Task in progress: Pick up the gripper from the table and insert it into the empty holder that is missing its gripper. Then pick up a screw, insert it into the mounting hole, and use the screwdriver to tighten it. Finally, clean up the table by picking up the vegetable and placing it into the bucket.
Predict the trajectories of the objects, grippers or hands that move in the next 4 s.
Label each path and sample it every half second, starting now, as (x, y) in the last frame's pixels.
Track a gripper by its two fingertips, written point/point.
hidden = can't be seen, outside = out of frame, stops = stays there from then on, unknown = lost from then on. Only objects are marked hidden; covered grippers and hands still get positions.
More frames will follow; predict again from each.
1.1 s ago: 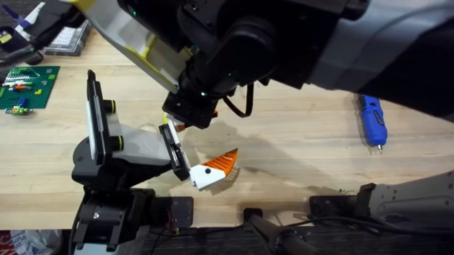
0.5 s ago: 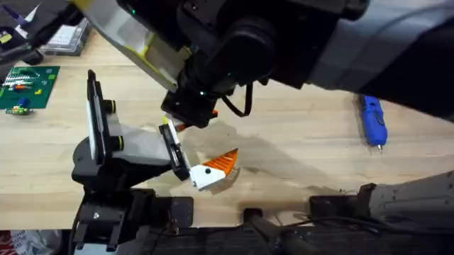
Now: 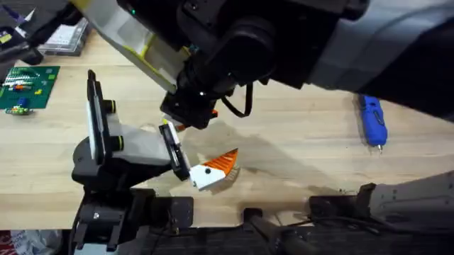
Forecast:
left gripper: (238, 149)/(218, 113) (238, 148)/(217, 113) (238, 148)/(217, 113) (238, 148)/(217, 112) (237, 148)/(217, 112) (237, 147)/(217, 111) (237, 147)/(216, 110) (237, 147)/(216, 110) (232, 137)/(221, 120)
right gripper: (183, 117)/(175, 108) (182, 121)/(174, 112) (181, 126)/(173, 117) (180, 133)/(171, 123) (179, 138)/(170, 128) (179, 138)/(169, 128) (178, 139)/(168, 129) (176, 142)/(166, 132) (175, 143)/(165, 133)

